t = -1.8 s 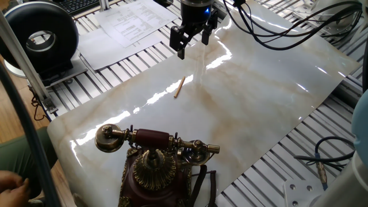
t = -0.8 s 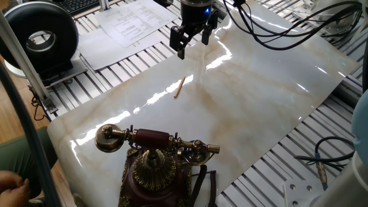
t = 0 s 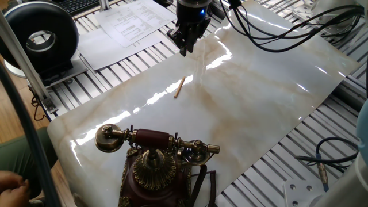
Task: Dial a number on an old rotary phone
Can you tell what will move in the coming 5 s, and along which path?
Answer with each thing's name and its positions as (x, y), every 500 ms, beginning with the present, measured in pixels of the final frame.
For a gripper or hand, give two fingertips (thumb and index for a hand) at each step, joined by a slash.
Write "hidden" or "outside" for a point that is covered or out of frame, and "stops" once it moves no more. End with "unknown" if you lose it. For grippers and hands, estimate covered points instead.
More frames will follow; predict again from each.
gripper: (183, 53)/(183, 53) (181, 55)/(181, 54) (177, 62)/(177, 61) (177, 65)/(178, 65) (193, 70)/(193, 69) (193, 70)/(194, 70) (184, 84)/(188, 79) (186, 90)/(187, 87) (186, 92)/(187, 82) (178, 89)/(175, 78) (177, 87)/(170, 77)

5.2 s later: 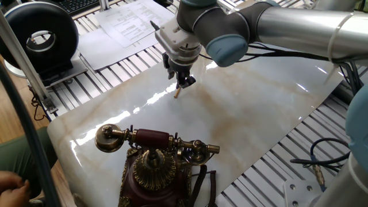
small wooden stick: (180, 87) (180, 87) (181, 87) (181, 87) (185, 81) (190, 74) (194, 76) (190, 80) (186, 82) (185, 81) (180, 79)
gripper: (177, 88)/(169, 79) (180, 92)/(171, 84) (184, 96)/(174, 89) (179, 96)/(179, 96) (176, 94)/(176, 94) (181, 79)/(181, 78) (187, 72)/(187, 72) (184, 76)/(184, 76) (179, 78)/(180, 78) (179, 75)/(179, 75) (172, 74)/(173, 74)

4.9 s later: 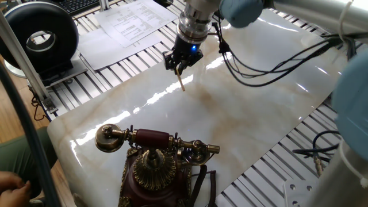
small wooden stick: (180, 79) (180, 78) (183, 79) (177, 88) (173, 97) (169, 104) (168, 108) (166, 109) (165, 110) (161, 112) (157, 114)
hand on the left: (23, 183)/(21, 190) (23, 184)/(21, 191) (17, 193)/(21, 195) (13, 197)/(16, 203) (13, 197)/(16, 203) (14, 196)/(17, 202) (15, 194)/(21, 196) (16, 193)/(24, 193) (16, 194)/(25, 194) stops
hand on the right: (29, 182)/(24, 189) (30, 183)/(25, 189) (20, 178)/(28, 182) outside outside (13, 158)/(26, 148) (41, 156)/(56, 146) (59, 155)/(76, 146) (59, 156)/(76, 146) (61, 155)/(78, 146) (72, 153)/(89, 143)
gripper: (174, 73)/(175, 73) (173, 72)/(173, 72) (175, 73)/(175, 72) (170, 82)/(170, 81) (164, 89)/(164, 89) (161, 96)/(161, 96) (160, 100)/(160, 100) (160, 101)/(161, 101) (160, 102)/(160, 102) (156, 103)/(156, 103) (153, 106)/(153, 106)

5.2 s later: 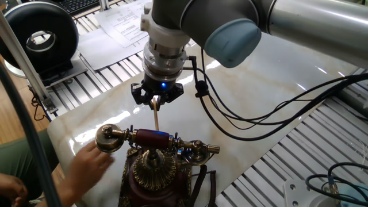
hand on the right: (82, 151)/(98, 140) (107, 146)/(127, 137) (129, 132)/(152, 128) (131, 131)/(158, 128) (133, 131)/(160, 129) (134, 127)/(159, 124) stops
gripper: (151, 108)/(152, 108) (150, 110)/(150, 110) (150, 112)/(151, 112) (151, 115)/(151, 115) (153, 116)/(154, 116) (152, 112)/(153, 112) (151, 110)/(151, 110) (153, 109)/(153, 109) (154, 110)/(155, 110) (154, 112)/(154, 112) (153, 115)/(153, 115)

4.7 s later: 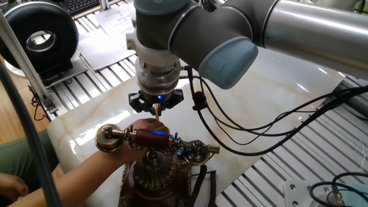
small wooden stick: (158, 121) (157, 123) (155, 125) (154, 125) (153, 125) (150, 124) (147, 123) (146, 121) (149, 119) (151, 116) (160, 105)
hand on the right: (136, 126)/(160, 122) (135, 127)/(159, 124) (135, 129)/(158, 125) (133, 130)/(156, 126) (132, 130)/(155, 127) (130, 131)/(152, 127) (127, 129)/(147, 126) (127, 128)/(149, 123) (130, 128)/(154, 122) (127, 130)/(153, 123) (101, 144)/(123, 135)
gripper: (153, 113)/(154, 113) (153, 115)/(153, 115) (152, 118)/(153, 118) (153, 120)/(154, 120) (152, 120)/(152, 120) (148, 119)/(148, 119) (144, 117)/(145, 117) (141, 114)/(142, 114) (148, 110)/(148, 110) (148, 111)/(149, 111) (150, 100)/(150, 100)

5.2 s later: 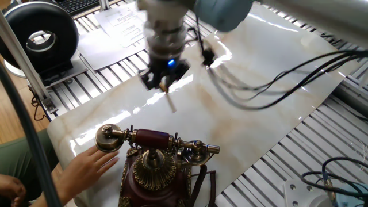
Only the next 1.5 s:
small wooden stick: (168, 98) (180, 91) (184, 90) (179, 95)
hand on the left: (14, 196)/(21, 199) (11, 196)/(14, 201) (3, 195)/(6, 200) (1, 197)/(3, 201)
gripper: (160, 92)/(160, 91) (172, 83)/(172, 83) (172, 87)/(176, 84) (170, 93)/(177, 88)

